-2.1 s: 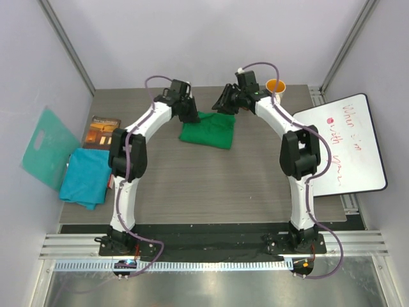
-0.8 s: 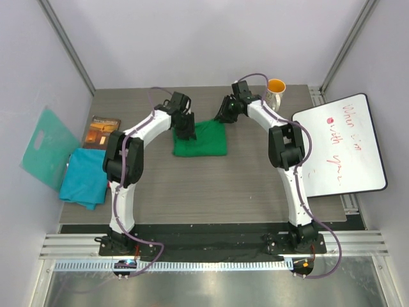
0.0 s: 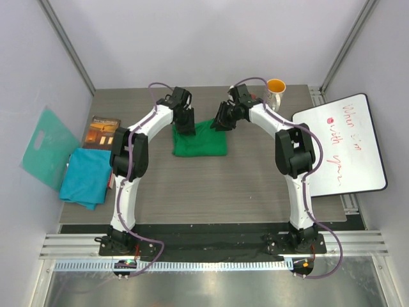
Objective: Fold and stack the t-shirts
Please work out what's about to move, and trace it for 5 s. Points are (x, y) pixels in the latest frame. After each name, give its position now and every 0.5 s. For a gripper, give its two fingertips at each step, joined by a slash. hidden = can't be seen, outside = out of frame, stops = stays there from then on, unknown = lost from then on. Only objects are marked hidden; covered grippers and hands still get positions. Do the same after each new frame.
green folded t-shirt: (200, 139) (200, 139) (199, 139) (198, 139) (193, 140) (192, 142) (192, 144) (192, 144) (192, 145) (203, 137) (206, 133)
robot's left gripper: (190, 134)/(195, 133) (190, 131)/(195, 131) (190, 133)/(193, 132) (191, 128)/(194, 127) (178, 123)/(181, 123) (164, 118)/(169, 116) (155, 129)/(161, 126) (167, 143)/(172, 139) (159, 141)/(163, 136) (161, 141)/(164, 135) (167, 141)/(170, 134)
robot's right gripper: (211, 128)/(215, 130) (207, 137)/(211, 139) (207, 138)/(211, 139) (206, 141)/(209, 142) (202, 146)/(205, 147) (201, 150)/(205, 151) (203, 150)/(210, 151) (205, 144)/(213, 145) (203, 149)/(210, 150) (215, 141)/(222, 141) (216, 134)/(222, 134)

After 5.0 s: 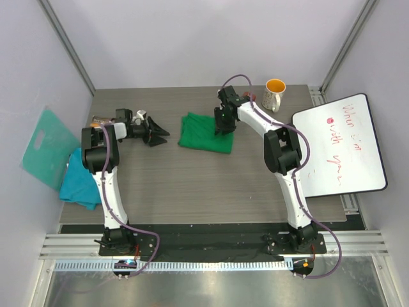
green folded t-shirt: (206, 133) (206, 133) (204, 134) (203, 135) (203, 135) (203, 137) (204, 139) (206, 149) (201, 152) (190, 148) (175, 149)
robot's left gripper: (167, 141)/(170, 134) (170, 139)/(172, 132) (179, 135)/(180, 129) (181, 134)/(181, 128) (187, 137)/(189, 131) (186, 142)/(189, 136) (188, 141)/(192, 135) (199, 141)/(200, 139) (198, 141)/(198, 141) (181, 138)/(181, 138) (166, 142)/(166, 141)
robot's right gripper: (216, 134)/(222, 134) (192, 131)/(198, 132) (188, 138)/(194, 138) (187, 139)/(192, 140) (186, 140)/(192, 141) (188, 142)/(193, 143) (189, 143)/(193, 144) (187, 149)/(191, 150) (188, 153)/(194, 153) (203, 150)/(210, 151) (213, 149)/(220, 150)

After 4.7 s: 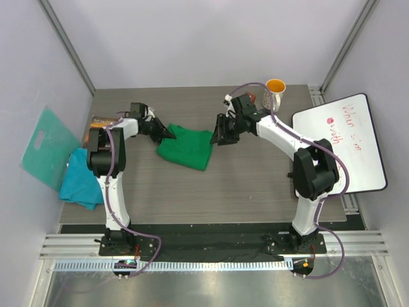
green folded t-shirt: (186, 147) (167, 150) (142, 150) (119, 152) (96, 153) (98, 163) (92, 165) (92, 168) (88, 173) (86, 176) (83, 179)
robot's left gripper: (175, 139)/(175, 138) (154, 137)/(155, 137) (127, 140)/(127, 139) (97, 148)/(98, 147) (82, 136)/(83, 135) (77, 152)/(77, 152) (67, 150)/(68, 149) (67, 157)/(68, 157) (62, 161)/(70, 157) (58, 157)/(67, 151) (73, 170)/(84, 162)
robot's right gripper: (210, 143)/(217, 145) (215, 155)/(222, 156) (222, 163)/(229, 165) (222, 162)/(229, 164) (221, 165)/(227, 167) (220, 165)/(226, 167) (220, 165)/(226, 167) (219, 165)/(225, 167) (218, 163)/(224, 166) stops

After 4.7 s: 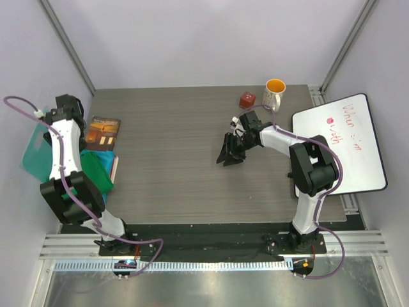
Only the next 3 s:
green folded t-shirt: (85, 177) (82, 180) (78, 184) stops
robot's left gripper: (63, 161)/(74, 155) (75, 166)/(86, 159) (93, 166)/(103, 160) (105, 160)/(116, 154) (158, 148)/(170, 144) (173, 153)/(185, 151) (174, 152)/(186, 149)
robot's right gripper: (217, 162)/(223, 165) (217, 161)/(223, 164) (217, 160)/(223, 163) (218, 157)/(224, 160) (227, 160)/(234, 163) (231, 168)/(238, 170) (230, 168)/(237, 171)

